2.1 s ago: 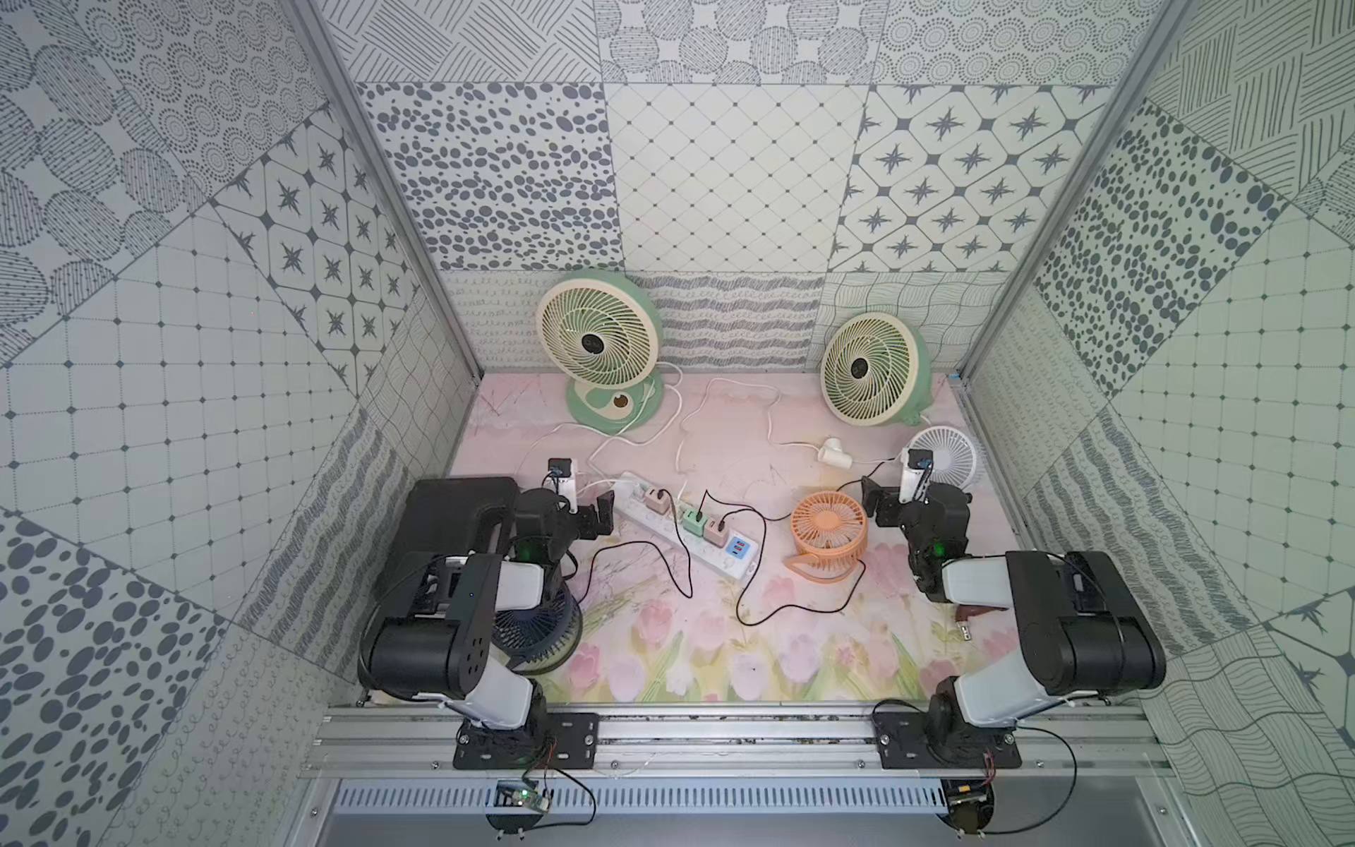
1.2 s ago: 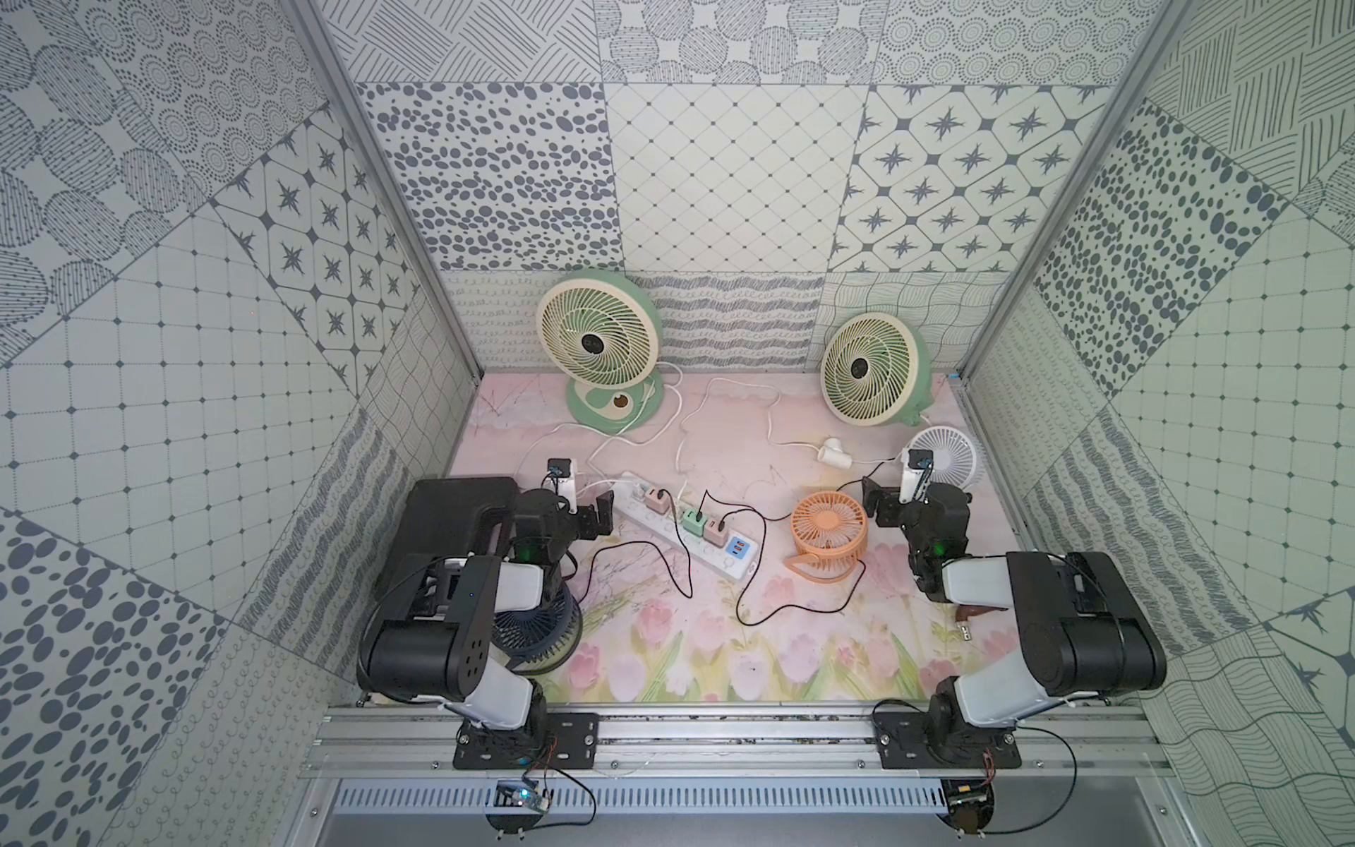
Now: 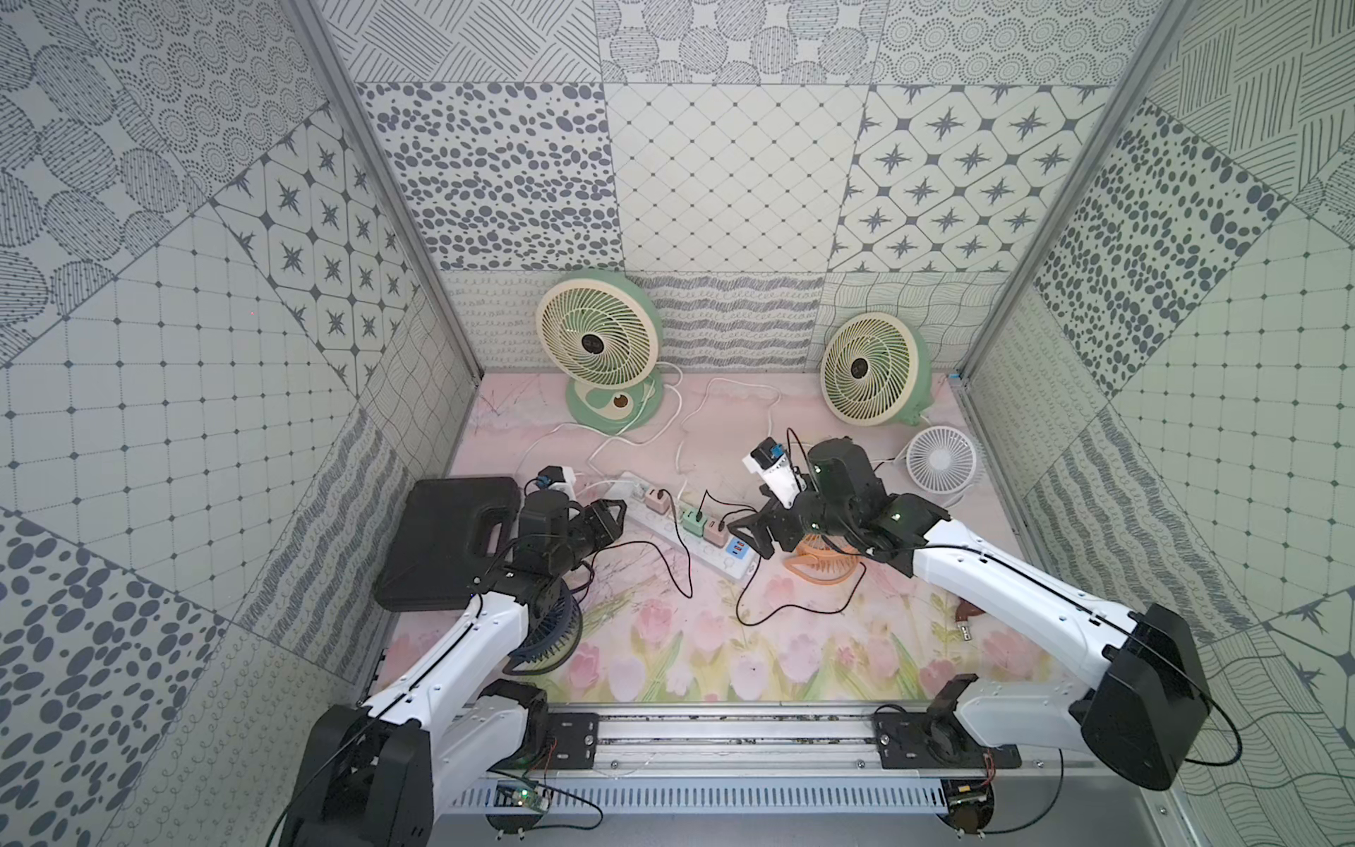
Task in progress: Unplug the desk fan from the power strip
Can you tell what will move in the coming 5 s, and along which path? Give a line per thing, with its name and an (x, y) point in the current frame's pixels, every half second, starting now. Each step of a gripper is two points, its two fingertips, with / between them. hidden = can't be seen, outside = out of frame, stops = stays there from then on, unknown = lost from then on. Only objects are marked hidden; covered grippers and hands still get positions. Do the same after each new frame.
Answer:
left gripper: (622, 502)/(618, 531) (638, 525)/(652, 547) (665, 533)/(685, 556) (681, 534)/(702, 557) (684, 532)/(705, 554) (682, 530)/(703, 550) (678, 526)/(699, 545) stops
right gripper: (730, 527)/(764, 557) (715, 557)/(748, 580) (716, 546)/(747, 567) (711, 535)/(742, 556) (708, 534)/(740, 555) stops

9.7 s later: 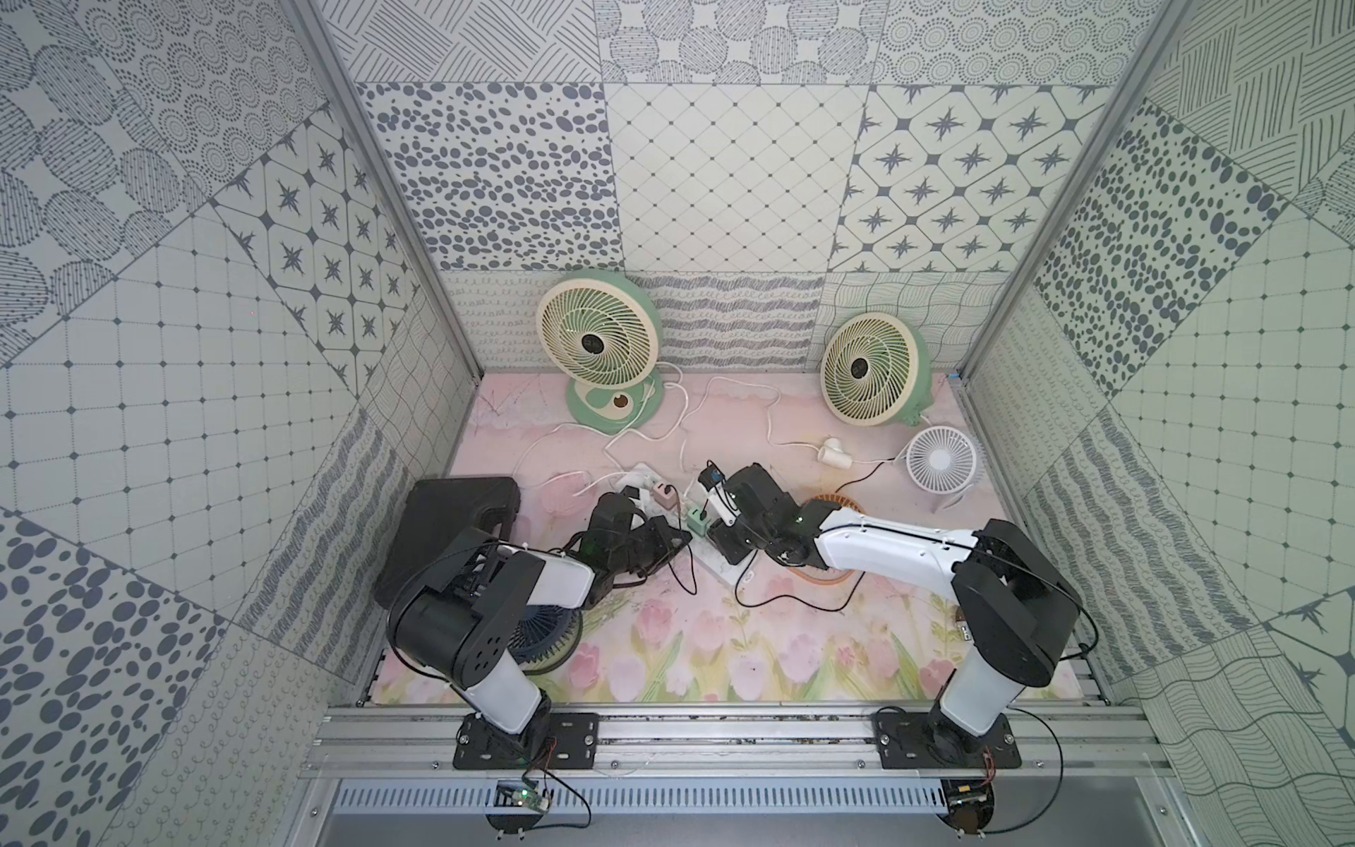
pink plug adapter with black cord: hidden hidden hidden hidden hidden (774, 567) (784, 606) (773, 592) (771, 585) stops
right gripper: (707, 534)/(730, 559) (707, 536)/(729, 562) (707, 538)/(728, 562) (706, 538)/(726, 561) (725, 538)/(744, 562) (764, 562)/(783, 584) (775, 597)/(796, 616) (763, 571)/(790, 596) (725, 542)/(754, 567) (703, 529)/(732, 556) (690, 521)/(718, 548)

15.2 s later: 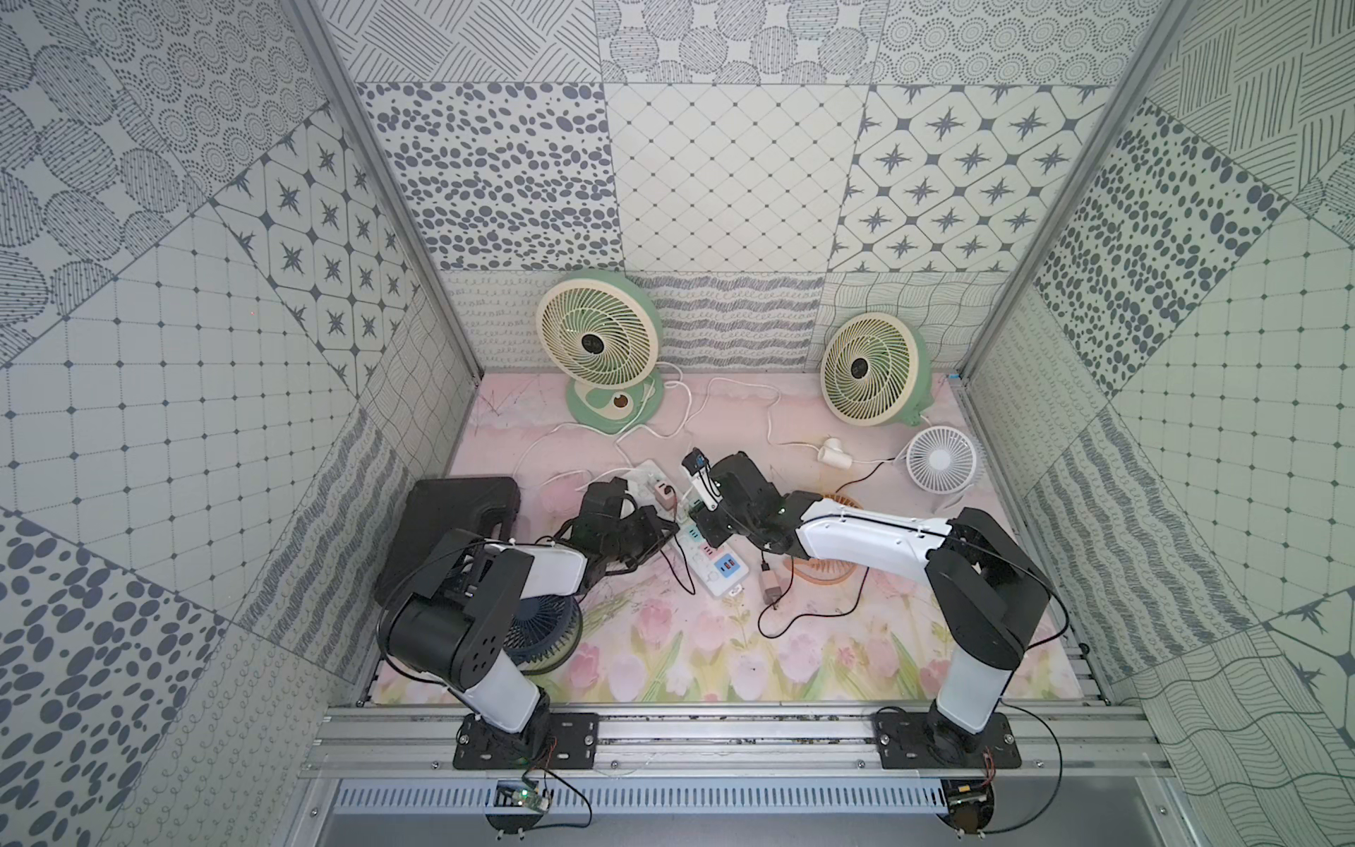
right gripper: (690, 512)/(707, 538) (707, 498)/(723, 521) (751, 474)/(766, 494) (749, 474)/(765, 498) (716, 493)/(741, 521) (683, 515)/(711, 542) (675, 515)/(699, 542) stops

